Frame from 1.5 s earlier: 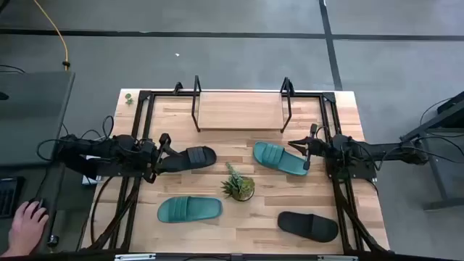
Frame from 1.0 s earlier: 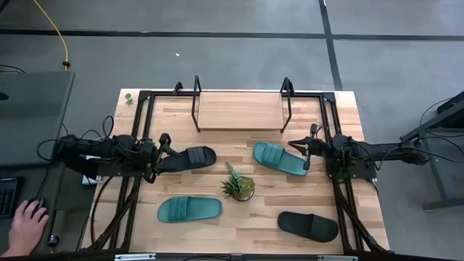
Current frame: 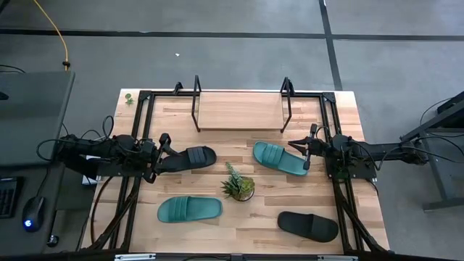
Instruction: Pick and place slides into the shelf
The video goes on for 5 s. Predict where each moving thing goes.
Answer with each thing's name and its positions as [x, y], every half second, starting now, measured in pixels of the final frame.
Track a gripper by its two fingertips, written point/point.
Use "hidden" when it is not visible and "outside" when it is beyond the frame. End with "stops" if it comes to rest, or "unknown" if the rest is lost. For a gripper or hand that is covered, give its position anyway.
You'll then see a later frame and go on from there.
robot's left gripper: [182, 158]/[177, 169] [182, 158]/[177, 169] [182, 158]/[177, 169] [182, 158]/[177, 169] [182, 158]/[177, 168] [182, 156]/[178, 167] [182, 155]/[179, 165] [182, 156]/[178, 164] [182, 149]/[178, 154] [180, 141]/[176, 142] [180, 137]/[176, 137]
robot's right gripper: [287, 143]/[287, 142] [287, 143]/[287, 142] [287, 143]/[287, 142] [287, 143]/[287, 142] [287, 143]/[287, 142] [287, 143]/[287, 142] [287, 143]/[287, 142] [287, 143]/[287, 142] [288, 140]/[288, 140] [292, 134]/[292, 134] [293, 129]/[293, 129]

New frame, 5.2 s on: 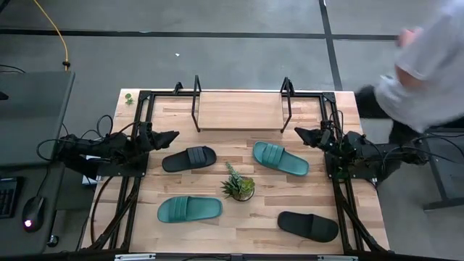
robot's left gripper: [179, 133]/[176, 133] [179, 133]/[175, 132] [178, 133]/[172, 131] [172, 123]/[166, 123] [182, 129]/[179, 129] [188, 131]/[183, 129] [201, 129]/[196, 129] [208, 127]/[204, 130] stops
robot's right gripper: [295, 128]/[294, 128] [299, 123]/[299, 123] [305, 116]/[305, 116] [298, 119]/[298, 119] [292, 137]/[292, 137] [291, 147]/[292, 147] [281, 152]/[282, 153] [282, 158]/[285, 159] [283, 157]/[286, 158] [278, 158]/[281, 159] [273, 159]/[276, 160]

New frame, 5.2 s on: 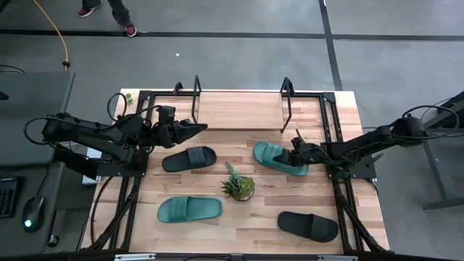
teal slide sandal: [280, 158] [280, 158] [276, 162] [267, 161] [259, 155] [260, 140] [259, 130] [257, 136] [252, 136] [247, 133] [245, 134]
robot's left gripper: [208, 126]/[204, 128] [208, 126]/[204, 129] [209, 128]/[206, 131] [210, 136]/[206, 141] [209, 150]/[205, 155] [199, 129]/[197, 135] [216, 122]/[213, 135] [215, 107]/[212, 123] [222, 124]/[218, 140] [229, 123]/[225, 140] [233, 129]/[228, 146]
robot's right gripper: [272, 159]/[275, 160] [272, 157]/[274, 158] [270, 160]/[270, 161] [266, 160]/[266, 160] [258, 156]/[258, 156] [268, 136]/[268, 136] [265, 133]/[265, 133] [265, 136]/[265, 136] [262, 132]/[262, 132] [258, 129]/[258, 129] [256, 129]/[256, 129]

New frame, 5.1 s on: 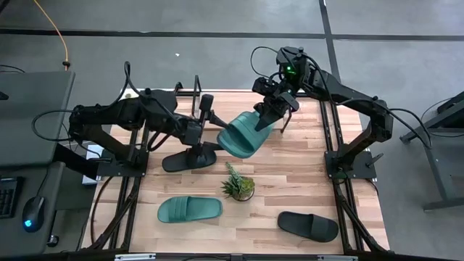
teal slide sandal: [245, 134] [244, 128] [243, 125] [239, 126] [233, 122] [242, 116] [254, 107] [260, 108] [266, 109] [271, 110] [272, 110]
robot's left gripper: [235, 131]/[230, 148] [235, 135]/[233, 143] [234, 135]/[233, 140] [234, 134]/[233, 138] [235, 132]/[234, 135] [247, 132]/[246, 135] [258, 123]/[257, 125] [265, 117]/[265, 119] [274, 123]/[273, 125] [276, 119]/[275, 121] [278, 121]/[277, 123]
robot's right gripper: [256, 129]/[256, 129] [255, 121]/[255, 121] [252, 116]/[251, 117] [249, 95]/[247, 96] [253, 67]/[253, 68] [255, 61]/[253, 62] [267, 61]/[264, 61] [272, 67]/[269, 67] [272, 72]/[268, 71] [271, 77]/[267, 77] [271, 80]/[267, 80]

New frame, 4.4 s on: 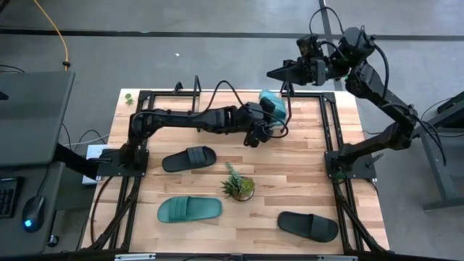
robot's left gripper: [276, 120]/[275, 123] [277, 119]/[276, 121] [278, 123]/[277, 125] [277, 121]/[276, 123] [278, 124]/[277, 127] [278, 128]/[277, 130] [278, 121]/[275, 134] [275, 125]/[270, 141] [278, 115]/[276, 133] [257, 119]/[255, 133] [242, 107]/[242, 120]
robot's right gripper: [271, 75]/[267, 75] [271, 80]/[267, 80] [271, 80]/[267, 80] [271, 80]/[267, 80] [271, 81]/[266, 80] [271, 80]/[266, 80] [271, 80]/[266, 80] [271, 80]/[266, 80] [273, 76]/[268, 76] [286, 64]/[283, 61] [285, 79]/[288, 77]

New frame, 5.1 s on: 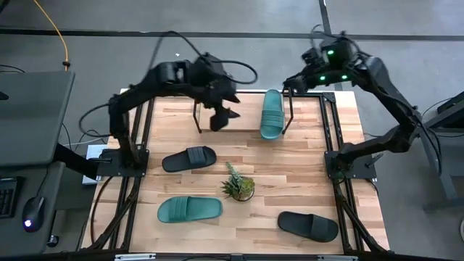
robot's left gripper: [237, 103]/[238, 116] [216, 87]/[219, 101] [213, 85]/[218, 97] [212, 83]/[218, 95] [211, 80]/[217, 93] [211, 80]/[217, 93] [210, 79]/[216, 92] [193, 79]/[200, 92] [182, 81]/[189, 92] [182, 105]/[186, 116] [176, 131]/[178, 142]
robot's right gripper: [281, 84]/[284, 82] [257, 106]/[259, 103] [256, 118]/[258, 114] [255, 122]/[256, 117] [260, 123]/[261, 118] [272, 123]/[273, 118] [253, 126]/[254, 122] [239, 128]/[240, 125] [230, 116]/[230, 114] [229, 123]/[229, 121] [224, 126]/[226, 125]

